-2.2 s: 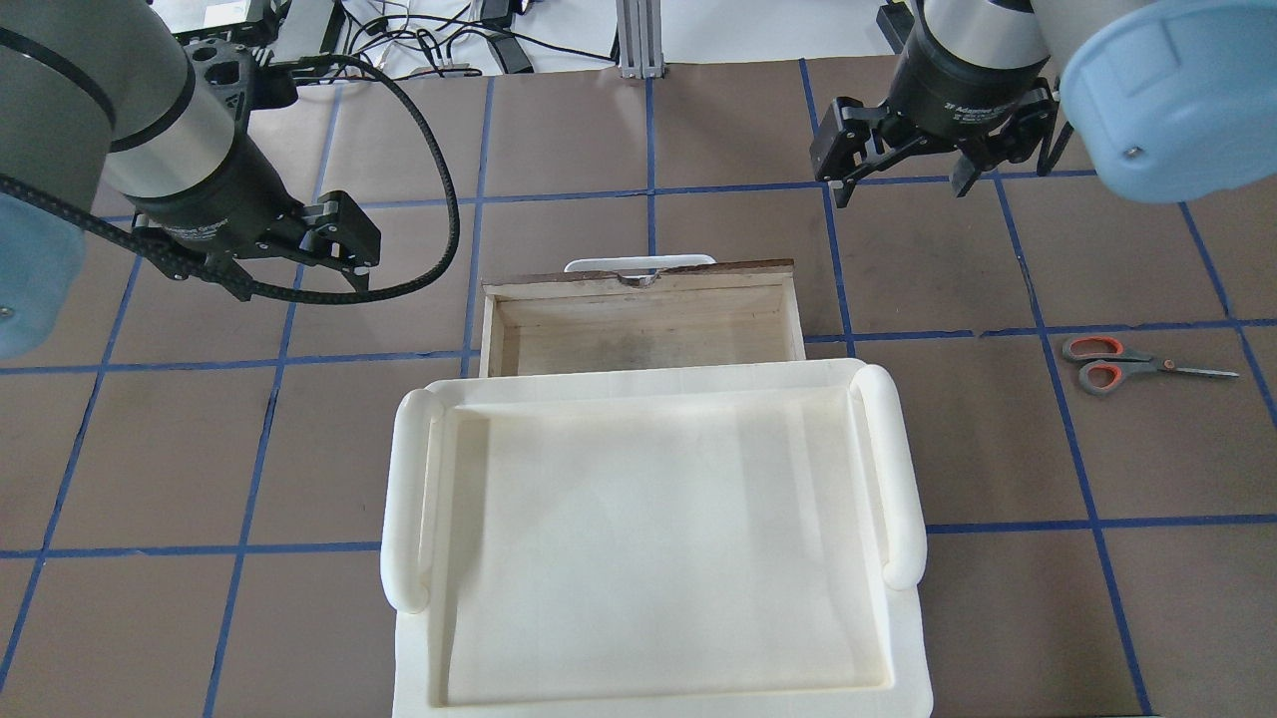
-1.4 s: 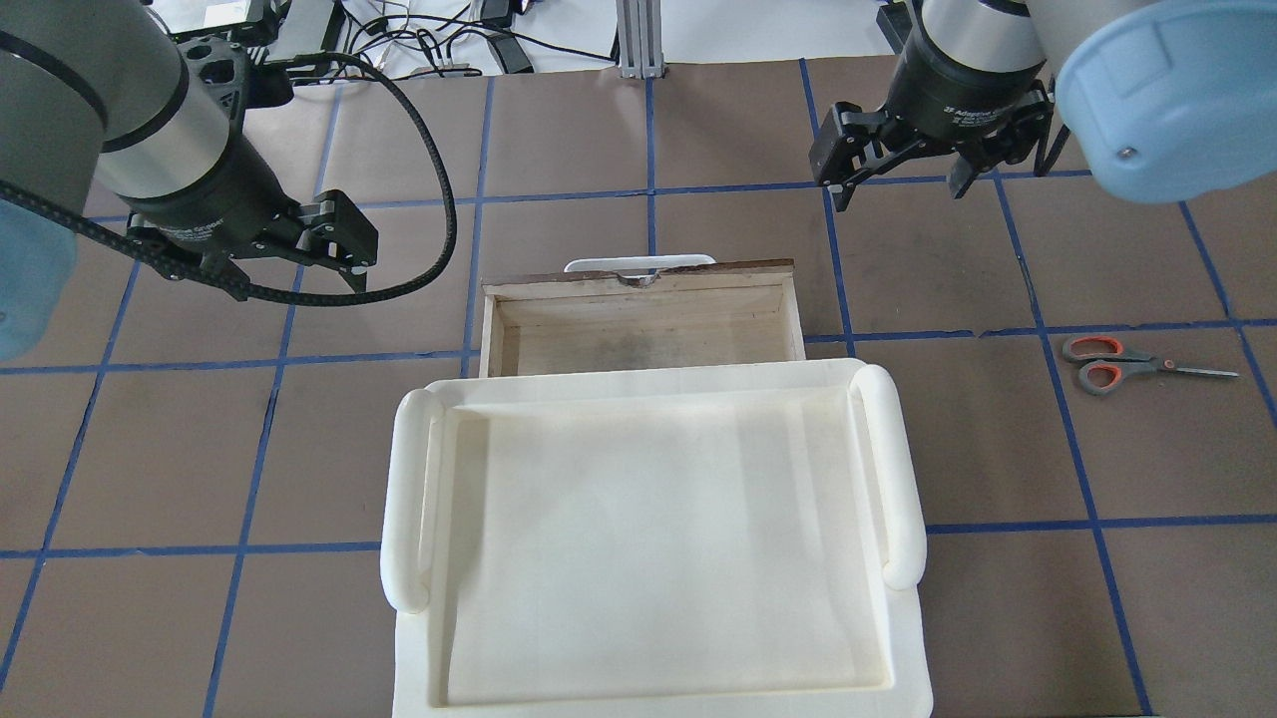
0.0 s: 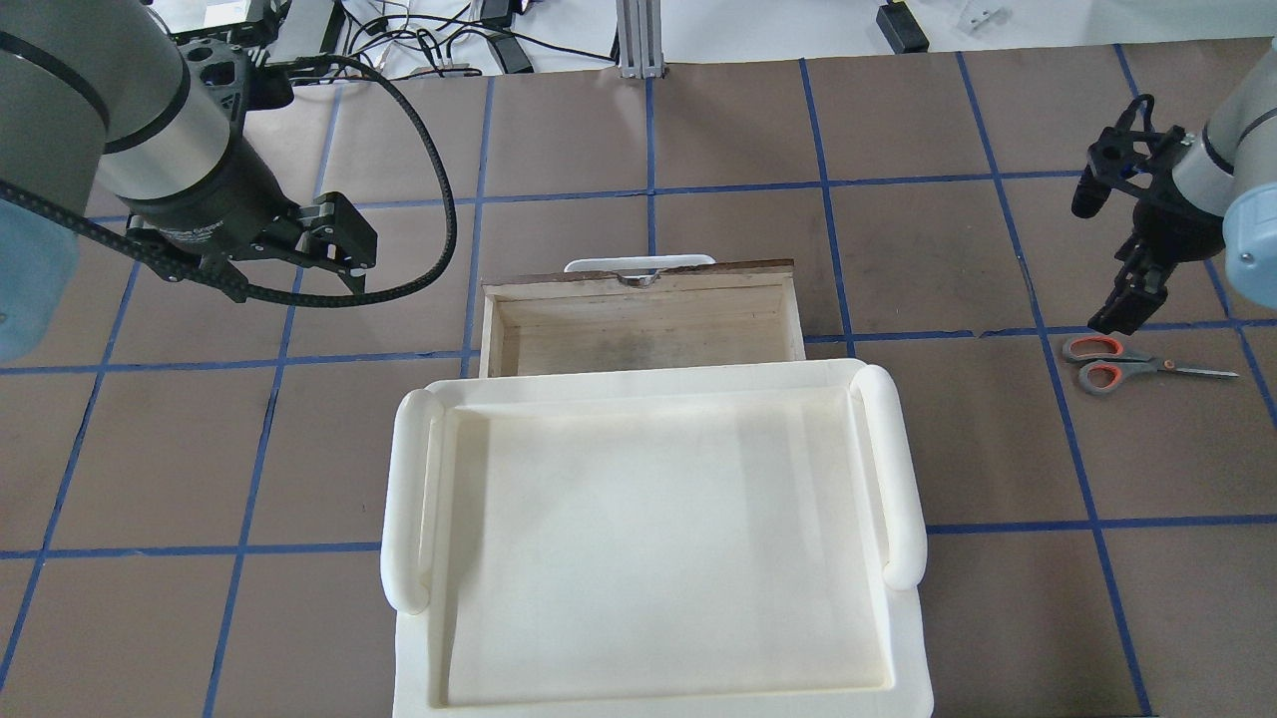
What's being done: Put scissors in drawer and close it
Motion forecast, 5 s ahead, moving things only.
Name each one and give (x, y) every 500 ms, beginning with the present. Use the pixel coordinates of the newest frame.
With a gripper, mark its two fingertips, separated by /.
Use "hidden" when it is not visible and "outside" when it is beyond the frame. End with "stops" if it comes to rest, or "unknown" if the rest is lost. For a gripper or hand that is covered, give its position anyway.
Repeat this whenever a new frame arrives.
robot's right gripper: (1090, 328)/(1116, 265) (1153, 356)/(1148, 289) (1150, 385)/(1128, 319) (1149, 396)/(1125, 335) (1143, 393)/(1125, 349) (1139, 384)/(1128, 357) (1138, 381)/(1129, 358) (1141, 379)/(1132, 355) (1156, 338)/(1155, 335) (1145, 330)/(1140, 319) (1142, 374)/(1113, 319)

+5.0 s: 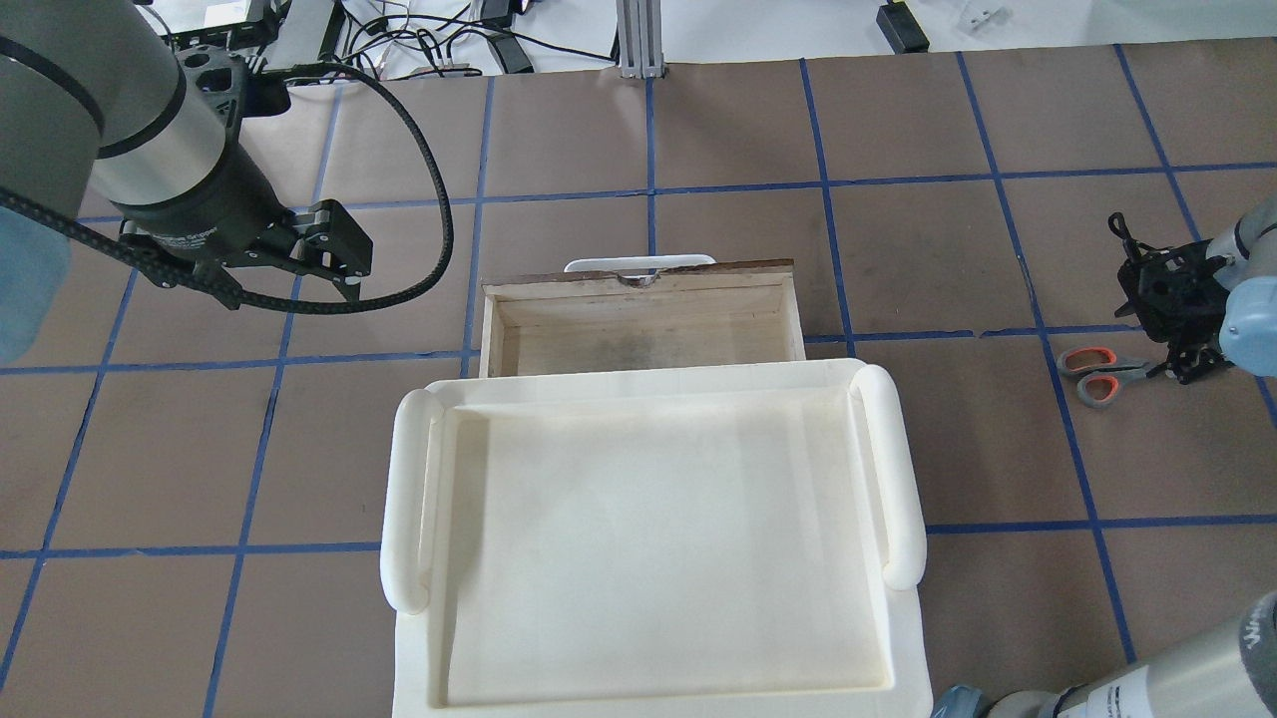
orange and gray scissors: (1139, 373) (1139, 373) (1140, 378) (1142, 388) (1148, 390) (1161, 366) (1121, 298) (991, 238) (817, 257) (651, 302) (618, 330)
robot's right gripper: (1142, 375)/(1114, 320) (1150, 407)/(1120, 350) (1144, 418)/(1116, 361) (1136, 411)/(1118, 375) (1138, 404)/(1125, 379) (1155, 380)/(1142, 354) (1125, 314)/(1113, 286) (995, 251)/(986, 222) (803, 270)/(800, 238) (660, 320)/(660, 288) (616, 348)/(616, 318)

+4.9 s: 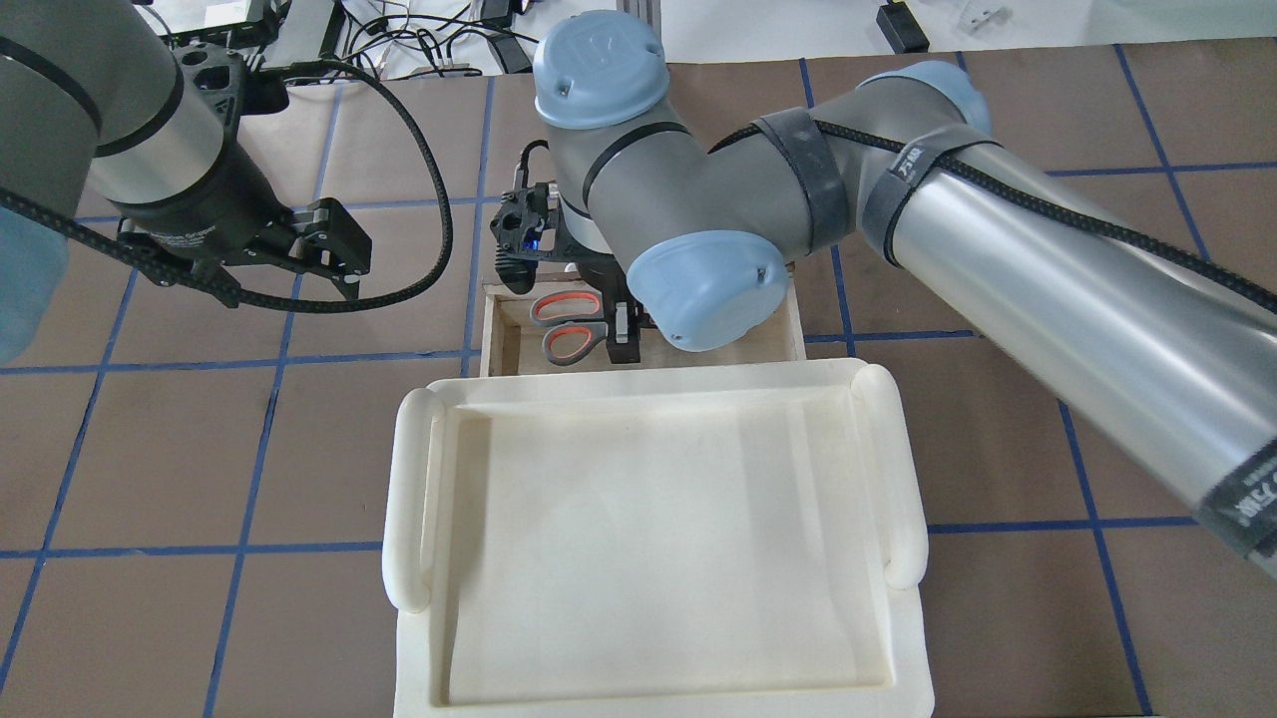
robot's left gripper: (217, 291)/(332, 285) (218, 292)/(333, 286) (218, 292)/(333, 286) (219, 288)/(333, 285) (200, 276)/(315, 280) (189, 259)/(303, 262) (208, 233)/(318, 232) (298, 169)/(401, 162) (423, 160)/(514, 150) (500, 166)/(582, 162) (536, 205)/(612, 203)
robot's right gripper: (619, 342)/(620, 312) (614, 355)/(614, 325) (615, 363)/(615, 320) (613, 354)/(616, 275) (633, 270)/(661, 186) (737, 225)/(808, 158) (872, 175)/(976, 137) (888, 173)/(1007, 162) (896, 173)/(1019, 168) stops

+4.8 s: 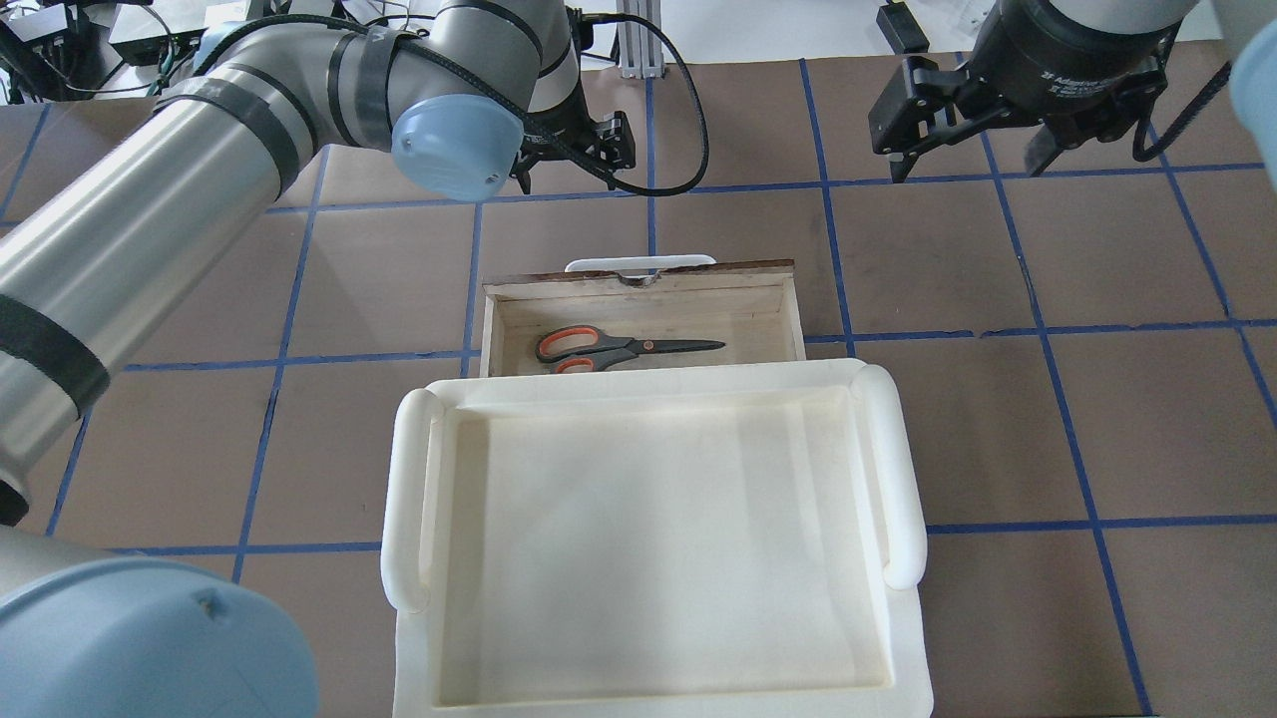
wooden drawer with white handle: (642, 327) (642, 327) (642, 327) (642, 327) (642, 327) (642, 333) (641, 340) (641, 347) (640, 358) (639, 370) (638, 382)
robot's left gripper: (524, 186)/(602, 183) (538, 222)/(613, 221) (541, 246)/(615, 243) (546, 264)/(621, 257) (544, 275)/(619, 264) (541, 283)/(617, 270) (541, 288)/(618, 274) (538, 296)/(616, 281) (535, 306)/(612, 290) (529, 320)/(608, 305) (523, 336)/(603, 322)

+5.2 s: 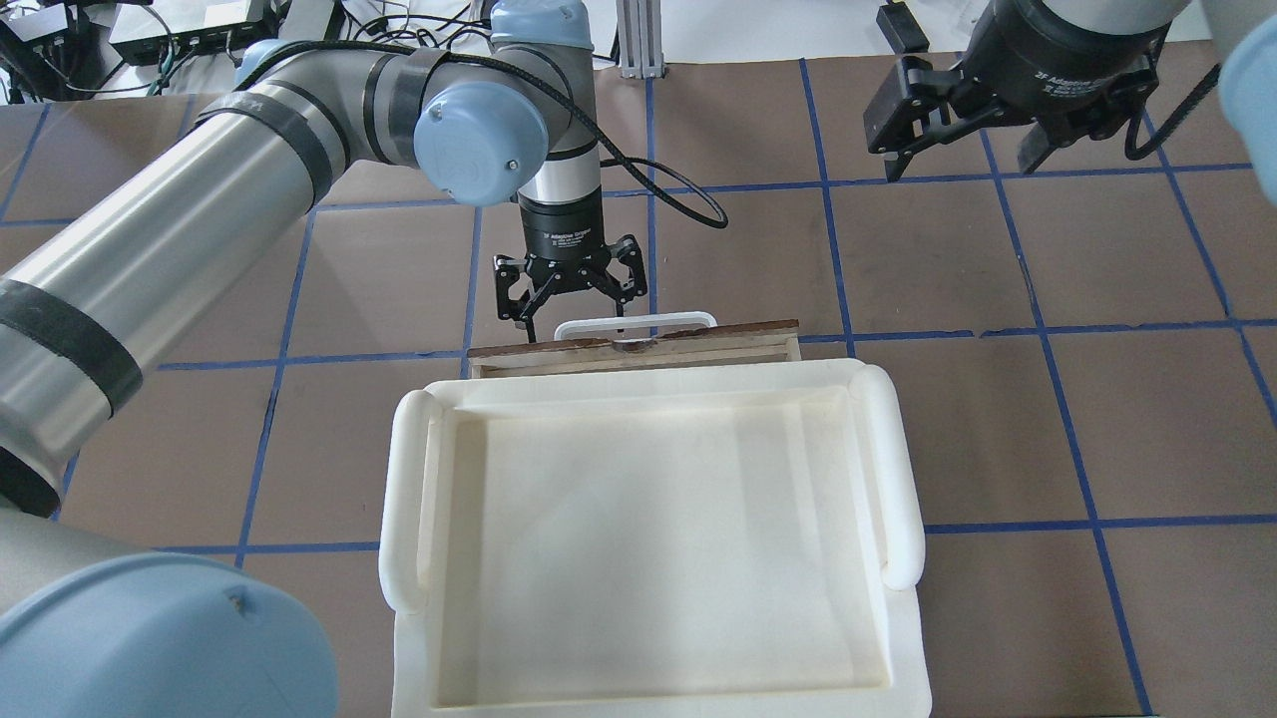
wooden drawer with white handle: (638, 387) (639, 401) (642, 419) hidden hidden hidden hidden hidden hidden hidden hidden
robot's left gripper: (522, 340)/(603, 326) (518, 356)/(600, 343) (516, 372)/(600, 359) (512, 383)/(597, 372) (510, 392)/(595, 382) (510, 397)/(595, 387) (512, 402)/(597, 392) (511, 394)/(597, 385) (499, 315)/(588, 299) (422, 226)/(520, 213) (311, 157)/(419, 148)

